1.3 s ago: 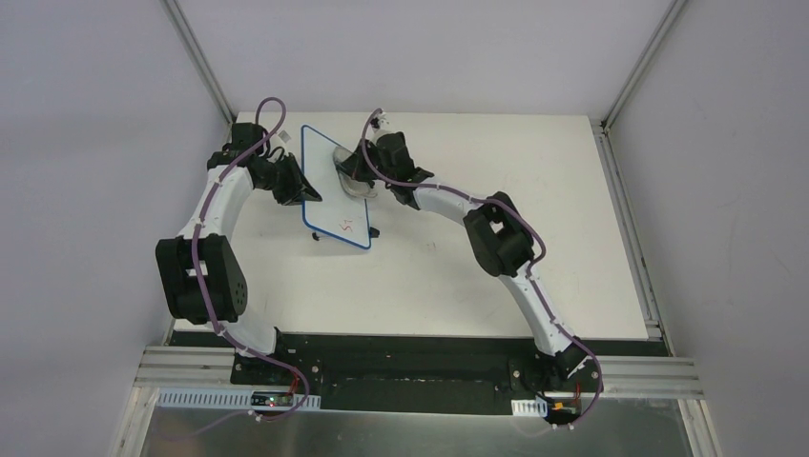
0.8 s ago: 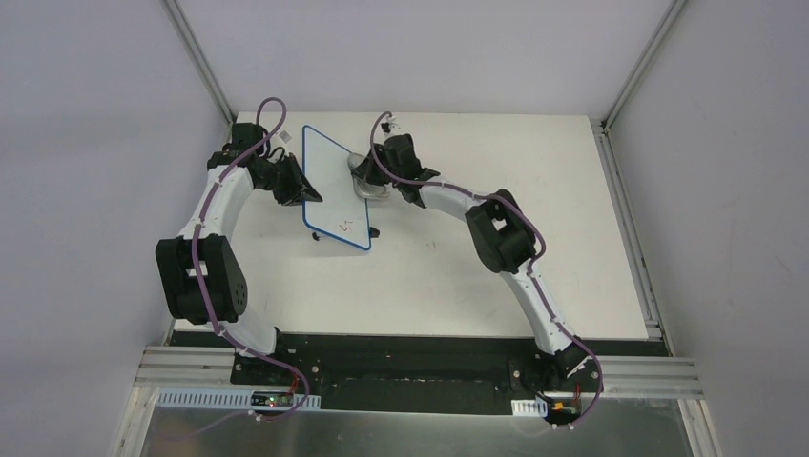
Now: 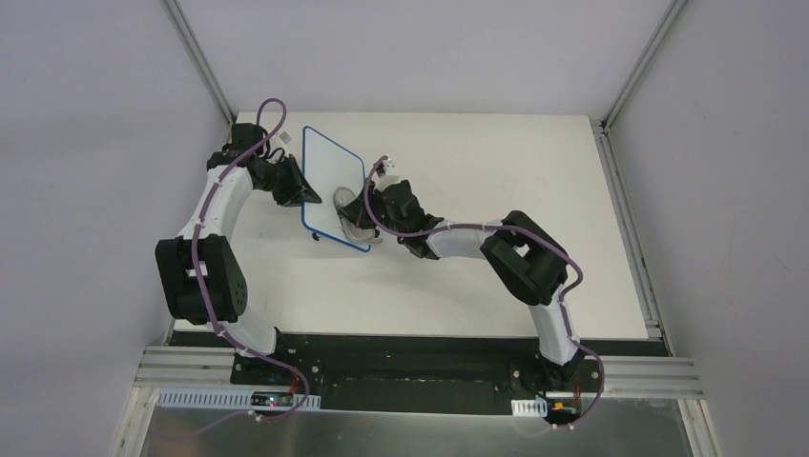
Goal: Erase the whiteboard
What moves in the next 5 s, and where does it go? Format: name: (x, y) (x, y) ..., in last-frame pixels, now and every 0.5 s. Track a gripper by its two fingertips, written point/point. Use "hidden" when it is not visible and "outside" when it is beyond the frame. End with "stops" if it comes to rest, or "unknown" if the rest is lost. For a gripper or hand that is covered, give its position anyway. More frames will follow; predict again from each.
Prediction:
grey eraser sponge: (355, 216) (351, 222) (356, 230) (341, 231) (359, 231) (343, 221) (363, 218) (355, 214) (365, 213) (375, 214) (363, 192)
right gripper: (343, 215)/(358, 206) (338, 220)/(354, 212) (342, 228)/(358, 221) (327, 231)/(343, 222) (345, 230)/(362, 222) (329, 220)/(346, 211) (350, 217)/(366, 209) (341, 213)/(357, 204) (351, 211)/(367, 203) (362, 212)/(378, 204) (351, 189)/(367, 182)

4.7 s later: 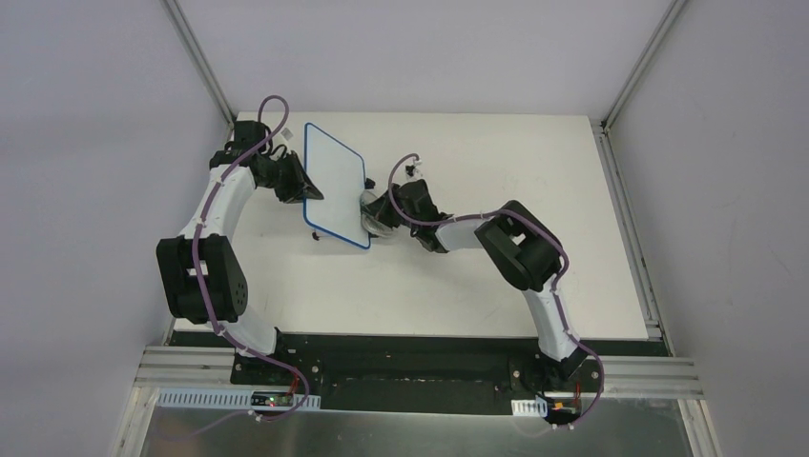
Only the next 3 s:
grey eraser sponge: (378, 215) (353, 177) (366, 184) (397, 227) (446, 259) stops
left gripper: (324, 197)/(307, 201) (324, 194)/(307, 198) (325, 196)/(308, 199) (327, 199)/(310, 202) (340, 223)/(312, 219) (319, 216)/(307, 174) (300, 233)/(278, 190)
right gripper: (367, 212)/(382, 205) (340, 173)/(357, 167) (355, 180)/(371, 174) (385, 222)/(402, 216) (432, 249)/(458, 253) (451, 243)/(478, 251) (505, 247)/(491, 214)

